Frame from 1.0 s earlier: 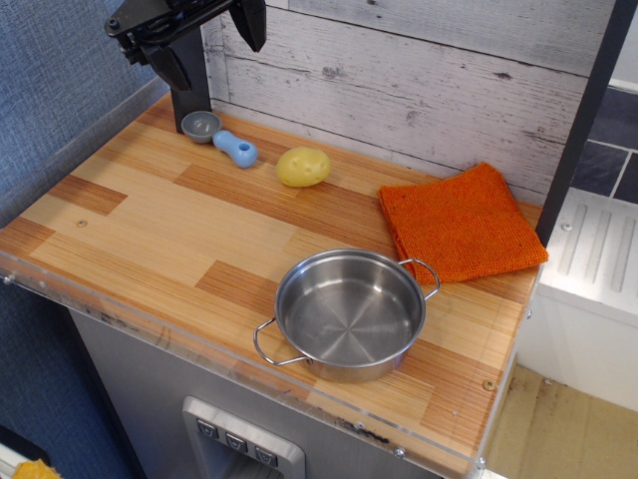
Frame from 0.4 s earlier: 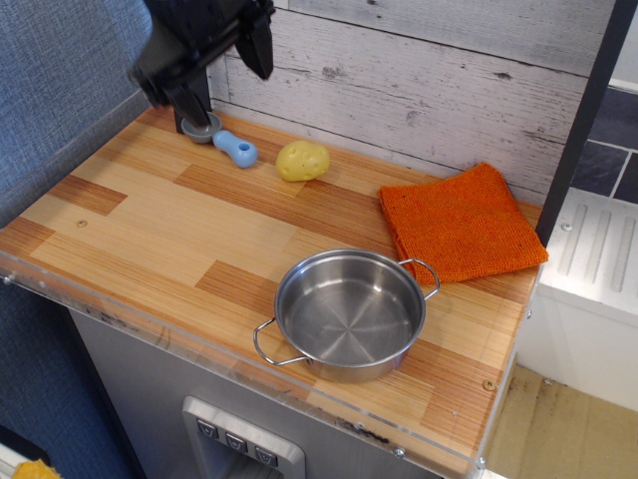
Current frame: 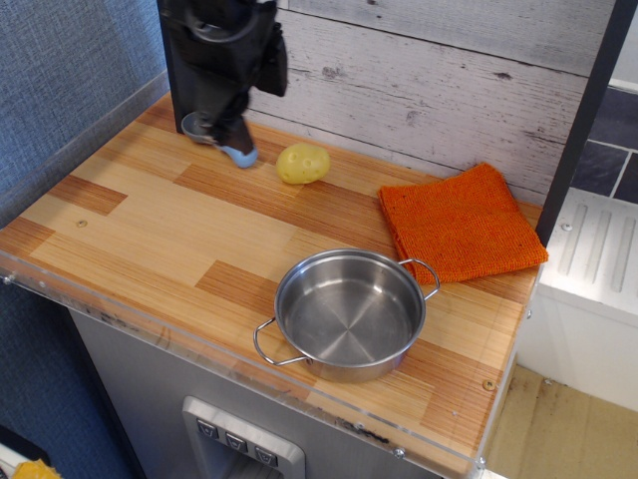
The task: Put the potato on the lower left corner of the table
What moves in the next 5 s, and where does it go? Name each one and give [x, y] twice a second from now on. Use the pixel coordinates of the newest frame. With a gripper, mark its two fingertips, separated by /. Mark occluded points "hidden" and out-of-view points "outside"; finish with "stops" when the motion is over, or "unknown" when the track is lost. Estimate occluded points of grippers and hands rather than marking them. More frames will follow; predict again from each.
yellow potato: [303, 164] [303, 166] [303, 166] [303, 166] [303, 166] [295, 131] [223, 102] [130, 148] [96, 165] [91, 189] [97, 209]
black robot gripper: [245, 153]/[281, 96] [284, 167]/[304, 113] [307, 190]/[316, 140] [303, 195]/[313, 151] [303, 195]/[310, 162] [294, 159]/[305, 128] [211, 138]/[242, 104] [122, 187]/[158, 143] [88, 201]/[123, 161] [83, 222]/[117, 184] [90, 238]/[123, 204]

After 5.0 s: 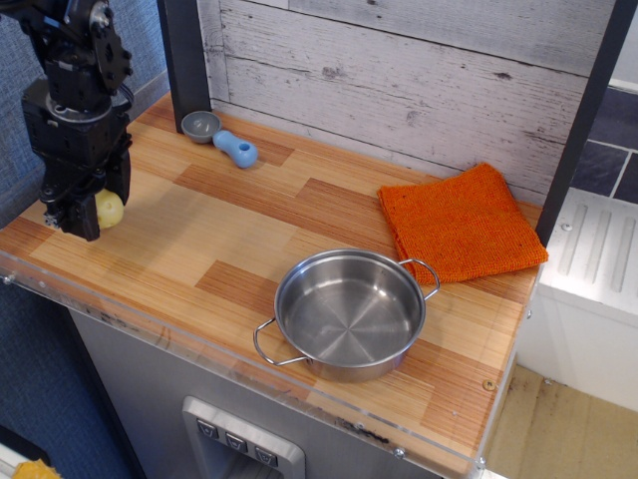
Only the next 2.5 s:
yellow potato: [97, 209] [78, 219] [59, 229] [46, 223] stops
black robot gripper: [90, 238]/[123, 204] [83, 249]/[113, 209] [77, 259]/[103, 214] [83, 257]/[111, 211] [85, 208]/[117, 160] [101, 164]/[134, 112]

